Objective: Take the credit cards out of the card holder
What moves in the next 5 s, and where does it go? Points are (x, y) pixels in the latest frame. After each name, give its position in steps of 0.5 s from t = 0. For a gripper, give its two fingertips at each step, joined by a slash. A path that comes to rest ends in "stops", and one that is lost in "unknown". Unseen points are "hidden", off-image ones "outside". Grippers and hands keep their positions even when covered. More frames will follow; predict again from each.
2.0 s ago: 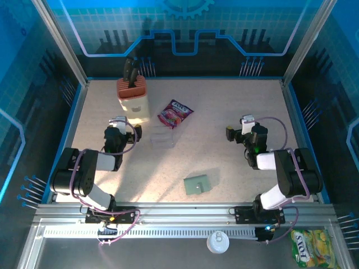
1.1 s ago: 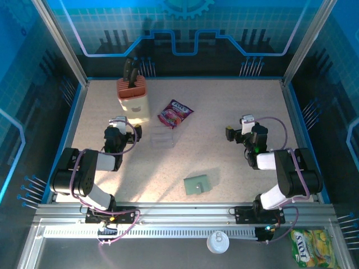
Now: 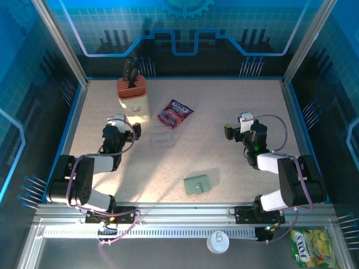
clear plastic box: (162, 137) (162, 137) (162, 137) (162, 137) (163, 137) (164, 138) (164, 138) (175, 134) (195, 127) (205, 123) (206, 122)
robot's left gripper: (117, 124)/(136, 124) (114, 114)/(133, 113) (101, 117)/(121, 111) (94, 122)/(114, 116) (95, 121)/(115, 114) (96, 121)/(116, 114) (97, 121)/(116, 115) (99, 122)/(118, 115) (135, 120)/(152, 114) (164, 126)/(180, 121) (167, 127)/(183, 122)
robot's right gripper: (228, 125)/(247, 120) (217, 116)/(235, 112) (189, 125)/(202, 122) (175, 130)/(183, 129) (171, 129)/(176, 129) (171, 130)/(174, 130) (172, 130)/(173, 130) (181, 129)/(182, 129) (208, 121)/(209, 121) (214, 117)/(215, 117) (215, 116)/(216, 116)

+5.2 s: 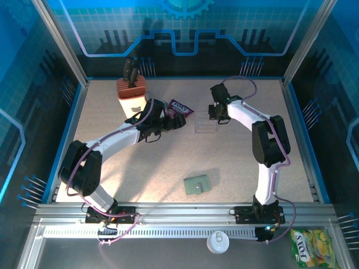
green card holder: (197, 184) (197, 184) (197, 184) (197, 184) (197, 184) (197, 185) (196, 183) (196, 172) (201, 159) (201, 151) (199, 151)
robot's left gripper: (167, 127)/(183, 122) (167, 126)/(183, 121) (166, 127)/(183, 122) (160, 125)/(176, 120) (155, 128)/(171, 123) (155, 130)/(171, 125) (155, 130)/(171, 125) (155, 130)/(171, 125) (154, 132)/(170, 127) (154, 132)/(171, 127) (157, 136)/(174, 131)
robot's right gripper: (215, 116)/(217, 116) (214, 114)/(219, 115) (207, 125)/(215, 125) (194, 151)/(207, 157) (202, 171)/(212, 188) (198, 174)/(207, 192) (199, 178)/(206, 191) (198, 164)/(205, 175) (197, 154)/(210, 156) (196, 147)/(208, 144) (191, 145)/(203, 143)

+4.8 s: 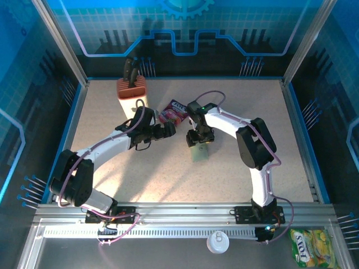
robot's left gripper: (157, 135)/(173, 131) (158, 137)/(175, 132) (160, 139)/(177, 134) (161, 140)/(178, 135) (178, 143)/(185, 140) (184, 144)/(186, 143) (185, 144)/(186, 144) (185, 144)/(186, 144) (187, 145)/(187, 145) (193, 148)/(193, 148) (193, 153)/(193, 152)
robot's right gripper: (193, 146)/(205, 143) (191, 147)/(205, 145) (193, 148)/(206, 147) (193, 151)/(207, 151) (196, 148)/(207, 149) (197, 152)/(204, 152) (196, 151)/(202, 151) (197, 152)/(203, 152) stops

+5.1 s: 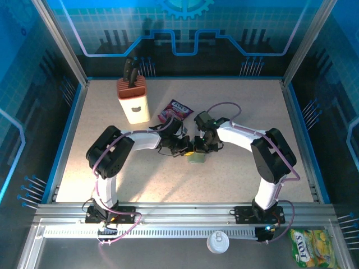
robot's left gripper: (193, 153)/(193, 153) (193, 153)/(193, 153) (192, 153)/(193, 153) (191, 152)/(192, 152) (183, 152)/(185, 151) (183, 152)/(184, 151) (190, 150)/(190, 150) (191, 154)/(191, 154) stops
robot's right gripper: (200, 152)/(200, 152) (202, 152)/(202, 152) (209, 153)/(209, 153) (198, 150)/(201, 150) (194, 150)/(198, 150) (197, 152)/(199, 152) (198, 152)/(198, 152) (197, 152)/(198, 152) (201, 151)/(201, 151) (207, 150)/(207, 150) (199, 151)/(203, 147)

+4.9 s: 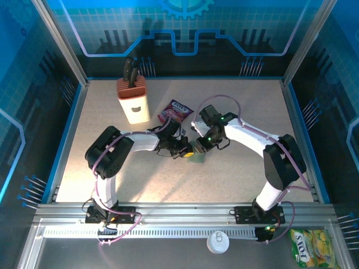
green card holder: (196, 152) (195, 151) (195, 151) (195, 150) (195, 150) (196, 150) (196, 150) (195, 152) (194, 155) (194, 159) (193, 159)
robot's left gripper: (192, 153)/(192, 153) (188, 149)/(188, 148) (181, 149)/(182, 148) (180, 147)/(181, 146) (183, 147)/(184, 147) (191, 149)/(191, 148) (193, 148)/(193, 147) (192, 149)/(192, 149) stops
robot's right gripper: (199, 150)/(203, 147) (200, 154)/(201, 146) (198, 154)/(198, 145) (199, 154)/(198, 147) (198, 150)/(198, 149) (198, 150)/(198, 149) (200, 150)/(200, 150) (199, 152)/(199, 152) (197, 157)/(197, 156) (195, 167)/(195, 166) (201, 175)/(201, 175)

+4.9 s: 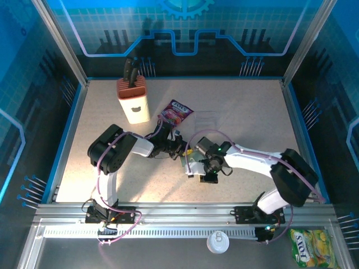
green card holder: (193, 159) (191, 161) (191, 161) (191, 161) (192, 161) (192, 161) (189, 164) (188, 165) stops
robot's left gripper: (191, 151)/(191, 151) (190, 151)/(191, 150) (183, 153)/(184, 152) (184, 160)/(184, 160) (184, 160)/(185, 160) (184, 160)/(184, 160) (185, 161)/(185, 160) (186, 160)/(186, 160) (186, 158)/(187, 157) (182, 157)/(185, 155) (180, 151)/(185, 148)
robot's right gripper: (202, 180)/(202, 180) (193, 160)/(194, 158) (191, 155)/(194, 155) (191, 159)/(194, 158) (190, 162)/(193, 161) (191, 162)/(191, 162) (189, 166)/(189, 165) (183, 176)/(183, 176) (184, 181)/(187, 178) (189, 179)/(192, 178) (191, 174)/(195, 174)

